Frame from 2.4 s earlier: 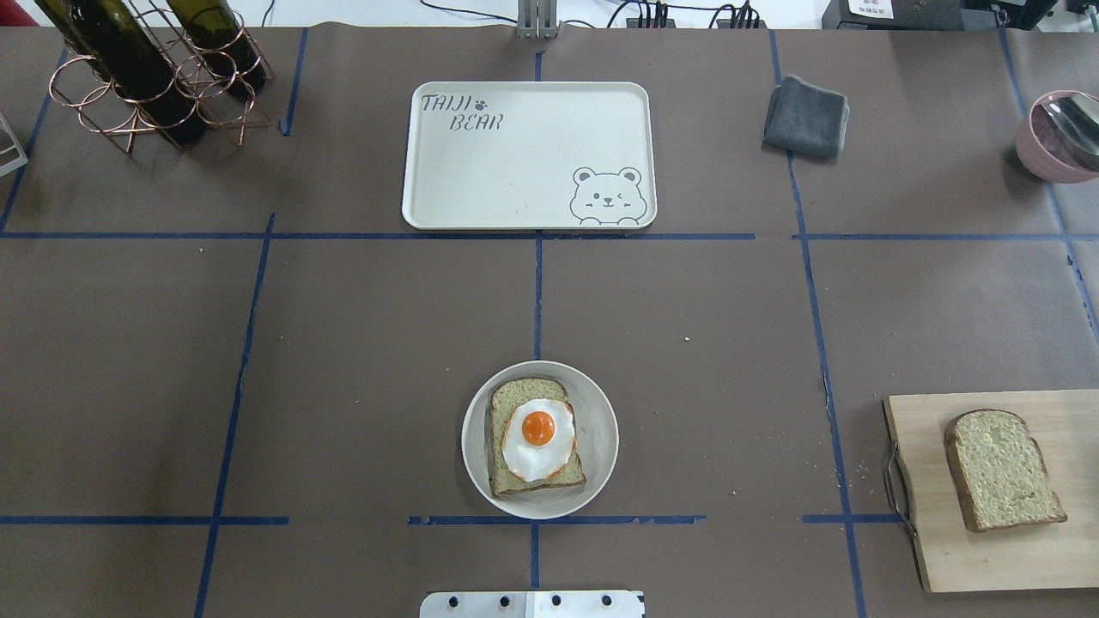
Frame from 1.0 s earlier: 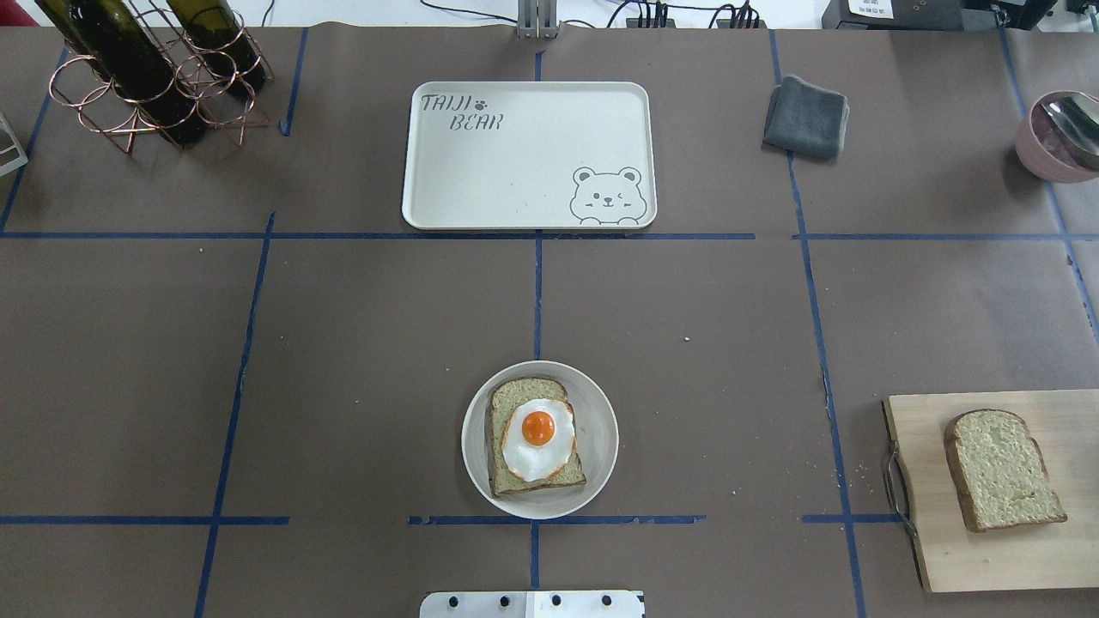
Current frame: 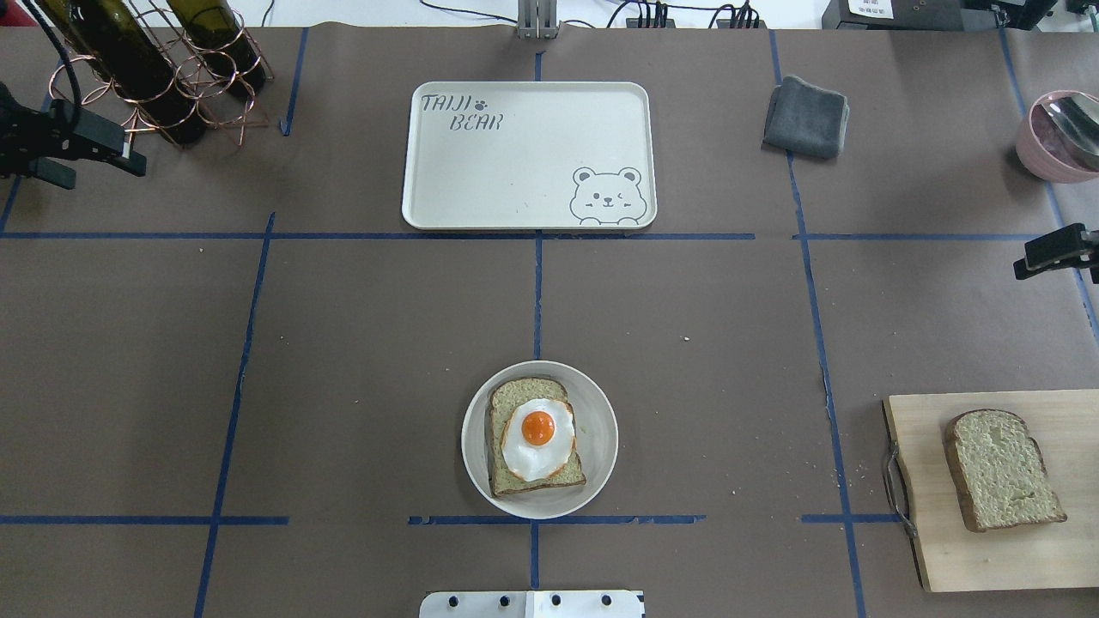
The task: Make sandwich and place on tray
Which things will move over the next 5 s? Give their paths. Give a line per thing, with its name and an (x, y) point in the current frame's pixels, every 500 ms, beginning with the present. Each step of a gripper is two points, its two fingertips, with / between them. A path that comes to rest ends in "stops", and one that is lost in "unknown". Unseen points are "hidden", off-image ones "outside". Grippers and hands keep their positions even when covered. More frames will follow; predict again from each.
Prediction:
plain bread slice: (1003, 470) (1003, 470) (1003, 470) (1003, 470) (1003, 470) (1003, 470) (1003, 470) (996, 470) (973, 469) (955, 466) (858, 413)
robot's left gripper: (72, 182)/(138, 171) (180, 224)/(247, 207) (257, 254)/(324, 233) (273, 260)/(340, 238) stops
robot's right gripper: (1022, 273)/(1092, 276) (1035, 369)/outside (1027, 419)/(1089, 421) (1008, 439)/(1065, 439) (1009, 451)/(1056, 450) (1018, 459)/(1052, 458) (1020, 462)/(1043, 462) (1026, 461)/(1030, 461) (1007, 455)/(1012, 455) (980, 448)/(983, 447) (895, 398)/(898, 398)

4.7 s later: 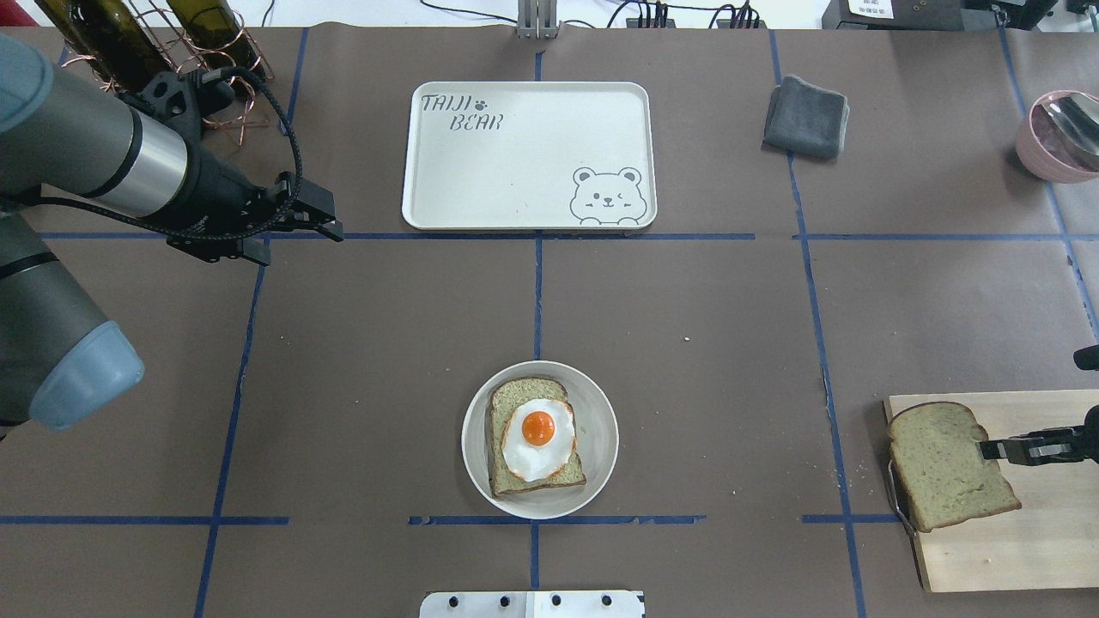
plain bread slice: (950, 465) (794, 380) (650, 355) (554, 400) (539, 426) stops
robot's left gripper: (271, 258)/(338, 236) (271, 260)/(337, 238) (269, 261)/(335, 239) (267, 261)/(334, 239) (265, 261)/(332, 239) (266, 262)/(332, 240) (271, 267)/(338, 244) (338, 334)/(405, 313) (397, 404)/(455, 387) (428, 429)/(468, 418) (442, 452)/(475, 444)
robot's right gripper: (958, 435)/(960, 434) (835, 365)/(838, 366) (671, 335)/(673, 336) (589, 395)/(592, 396) (575, 417)/(578, 418) (573, 416)/(584, 418) (570, 387)/(622, 399) (634, 313)/(691, 335) (694, 303)/(758, 311) (746, 300)/(811, 300) (754, 305)/(820, 304)

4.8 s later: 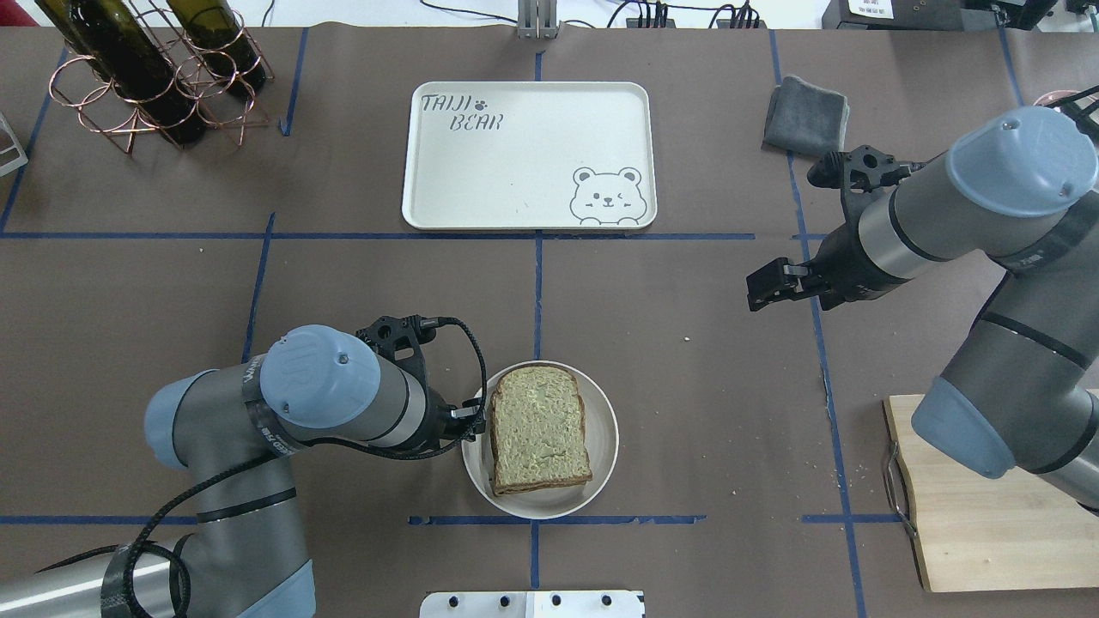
plain bread slice: (539, 427) (539, 427) (549, 427) (560, 426) (571, 397) (582, 353) (558, 217) (538, 160) (525, 117) (523, 124) (522, 125)
round white plate: (539, 439) (539, 439) (545, 439) (551, 438) (563, 410) (577, 366) (563, 238) (541, 179) (526, 136) stops
bread slice with egg topping: (534, 438) (534, 438) (540, 437) (547, 436) (559, 409) (572, 368) (558, 243) (538, 186) (525, 143) stops
robot's left gripper: (438, 443)/(471, 435) (456, 468)/(484, 462) (468, 468)/(483, 465) (478, 460)/(482, 459) (495, 427)/(498, 425) (511, 367)/(514, 365) (508, 289)/(511, 286) (497, 209)/(499, 206) (494, 191)/(495, 188) (494, 194)/(496, 190) (480, 201)/(491, 182)
robot's right gripper: (752, 304)/(818, 303) (756, 305)/(822, 304) (765, 307)/(831, 307) (798, 310)/(865, 309) (885, 311)/(951, 299) (958, 313)/(1021, 294) (997, 310)/(1061, 291) (1033, 308)/(1097, 290) (1038, 306)/outside stops

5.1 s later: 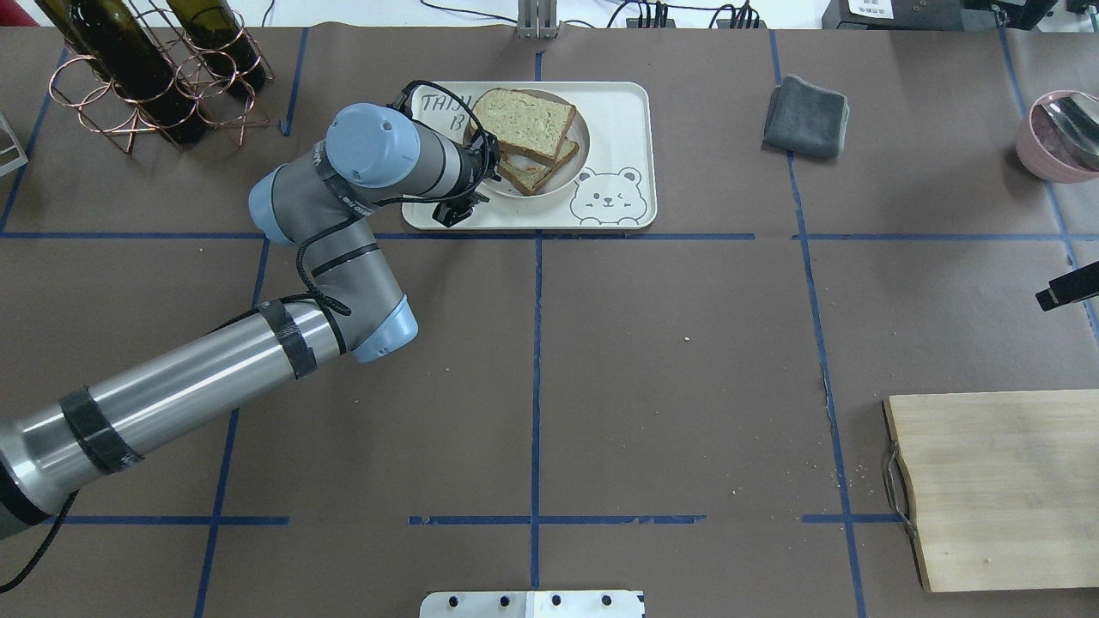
robot's left gripper: (473, 206)/(485, 187) (380, 250)/(429, 208) (226, 218)/(298, 197) (56, 185)/(136, 185) outside outside outside outside outside stops
robot's right gripper: (1048, 302)/outside (1097, 302)/outside outside outside outside outside outside outside outside outside outside

